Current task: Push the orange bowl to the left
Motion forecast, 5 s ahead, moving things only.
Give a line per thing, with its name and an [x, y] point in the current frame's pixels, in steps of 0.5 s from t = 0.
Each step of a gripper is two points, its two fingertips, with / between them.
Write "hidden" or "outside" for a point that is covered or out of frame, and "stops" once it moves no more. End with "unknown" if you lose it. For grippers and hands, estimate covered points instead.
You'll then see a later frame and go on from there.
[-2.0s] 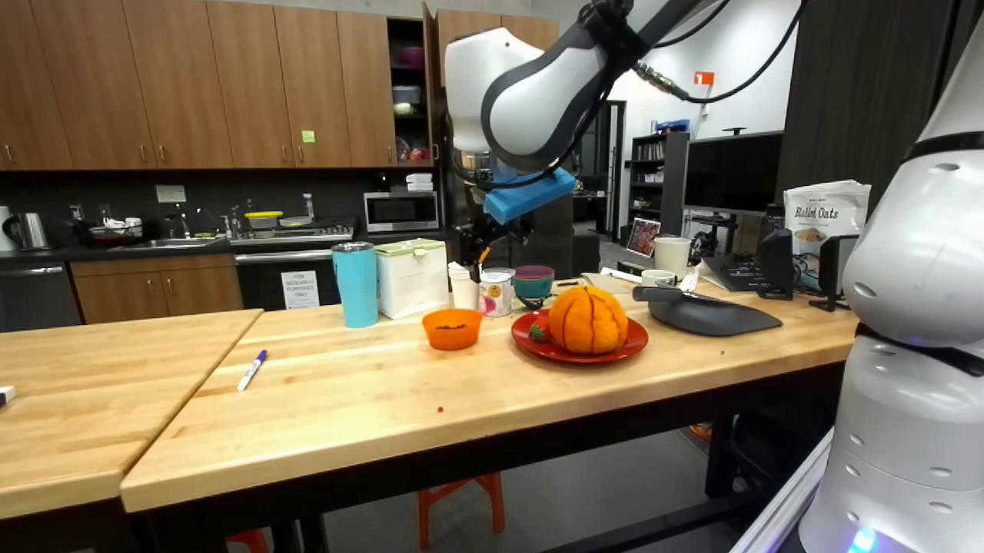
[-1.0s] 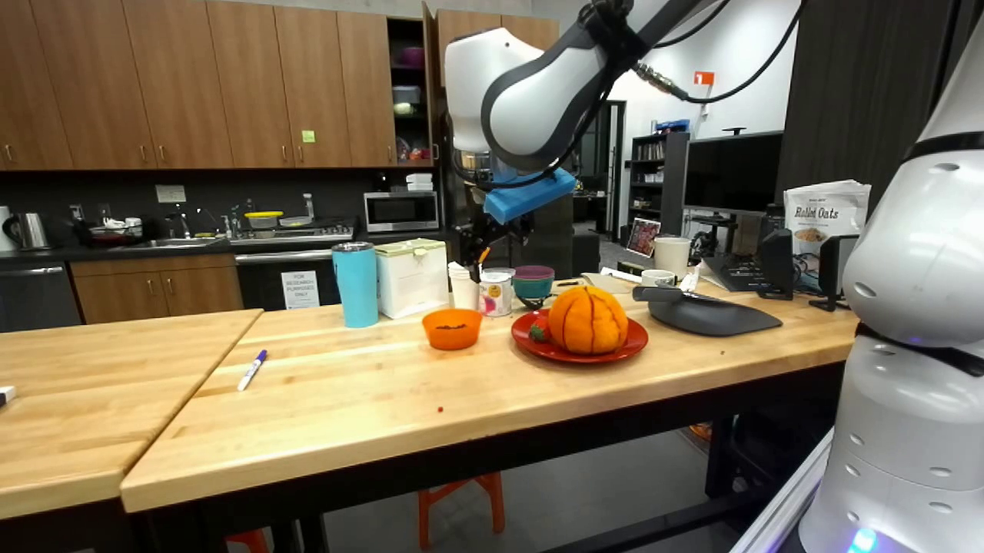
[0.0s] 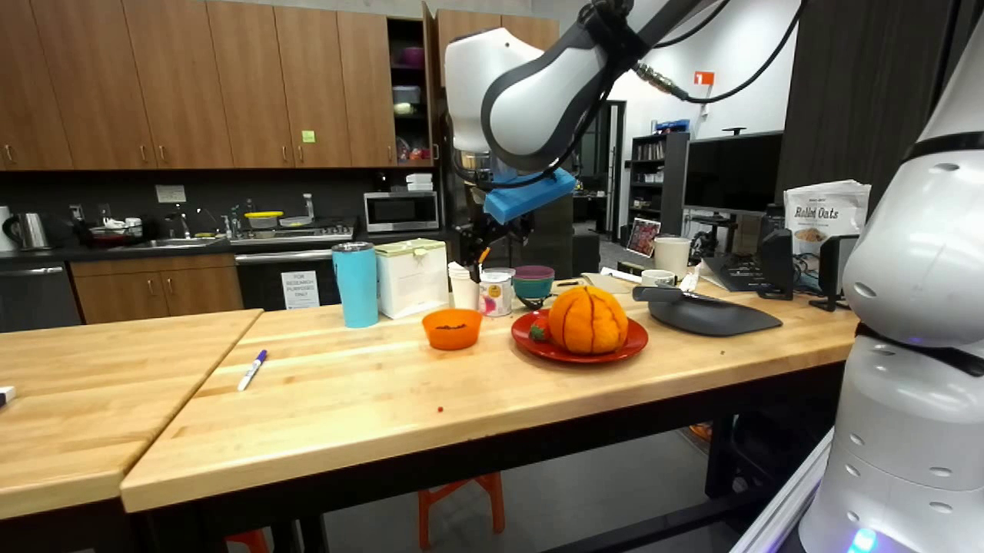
gripper: [517, 261]/[478, 281] [517, 261]/[478, 281] [517, 261]/[478, 281] [517, 261]/[478, 281] [516, 261]/[477, 282] [516, 261]/[477, 282] [516, 262]/[477, 283] [514, 265]/[475, 286] [498, 298]/[460, 323] [531, 361]/[490, 384] [538, 370]/[492, 385]

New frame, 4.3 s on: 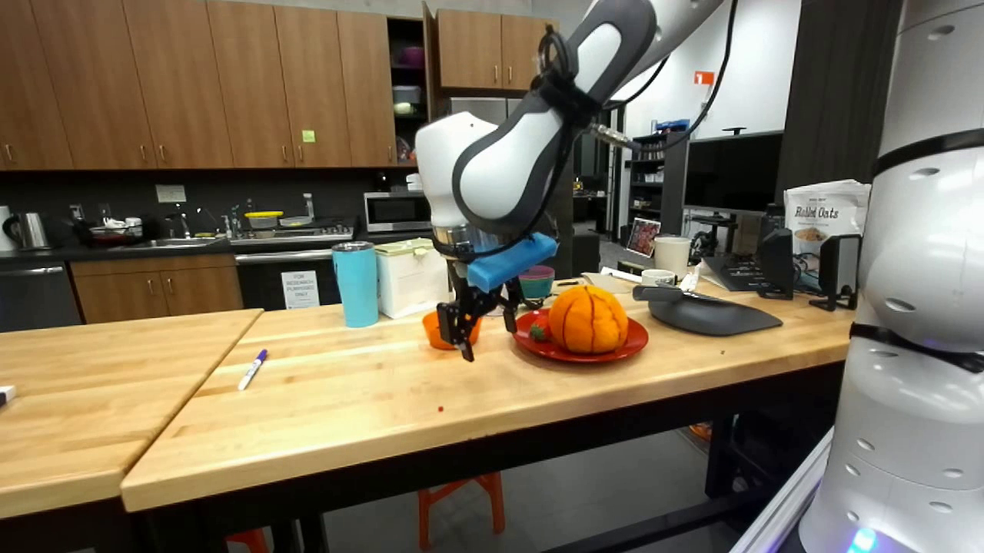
gripper: [511, 335]/[473, 361] [536, 368]/[492, 385] [540, 366]/[494, 380] [539, 341]/[492, 355] [551, 341]/[505, 357] [584, 359]/[538, 376] [596, 357]/[548, 370] [594, 351]/[546, 360] [573, 335]/[527, 344] [579, 335]/[533, 344] [598, 333]/[553, 339]

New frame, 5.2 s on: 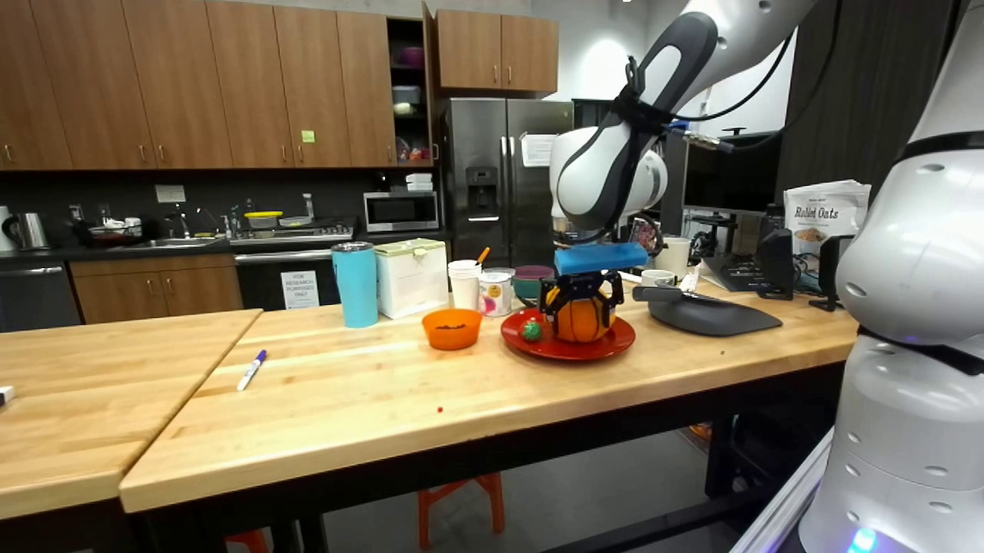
red plate: [569, 335] [569, 335] [569, 335] [574, 329] [579, 323] [584, 319] [589, 322] [587, 325] [580, 328] [570, 327] [567, 323]
gripper: [603, 328]/[558, 334] [604, 309]/[560, 312] [599, 304]/[555, 307] [573, 334]/[527, 341] [565, 341]/[521, 349] [579, 331]/[536, 337] [582, 323]/[539, 327] [572, 328]/[529, 333] [565, 325]/[523, 324] [549, 327]/[509, 320] [545, 322]/[506, 312]

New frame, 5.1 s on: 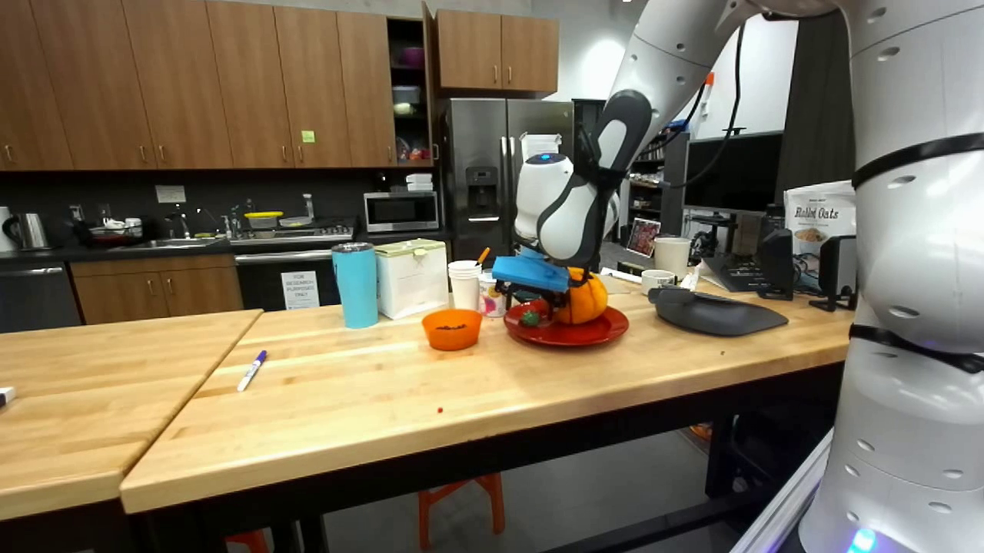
orange bowl: [452, 329] [452, 329] [452, 329] [452, 329] [452, 329] [451, 329] [446, 330] [411, 335] [394, 339] [382, 341] [370, 343]
gripper: [548, 317]/[510, 309] [549, 310]/[512, 301] [534, 314]/[496, 304] [505, 320]/[468, 307] [492, 307]/[455, 293] [492, 310]/[453, 298] [479, 315]/[440, 303] [435, 344]/[392, 332] [428, 334]/[385, 323] [410, 335]/[365, 327] [402, 339]/[356, 334]

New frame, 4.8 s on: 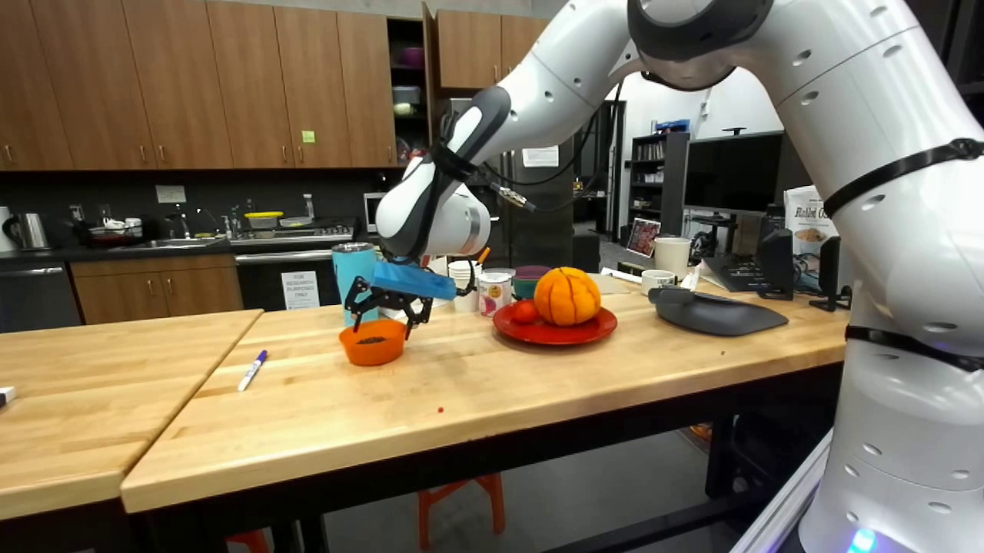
gripper: [404, 338]/[359, 331] [398, 342]/[352, 338] [406, 337]/[362, 334] [407, 334]/[363, 331] [423, 305]/[381, 302] [468, 306]/[426, 308] [490, 308]/[448, 310] [506, 309]/[466, 310] [536, 321]/[497, 320] [554, 307]/[514, 307] [551, 290]/[512, 291]

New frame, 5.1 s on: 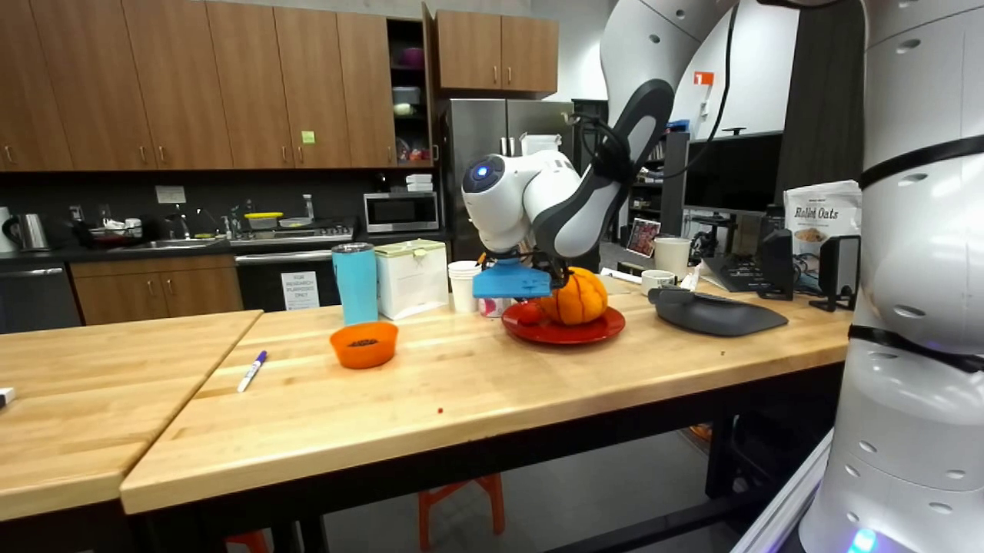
orange toy pumpkin: [573, 295] [573, 295] [573, 295] [573, 295] [570, 294] [547, 286] [561, 295] stops
gripper: [548, 290]/[509, 290] [529, 292]/[491, 292] [527, 300]/[490, 300] [529, 301]/[492, 300] [514, 307]/[476, 306] [495, 322]/[455, 319] [502, 317]/[463, 312] [515, 309]/[476, 305] [519, 308]/[481, 305] [533, 299]/[496, 296] [531, 307]/[495, 304]

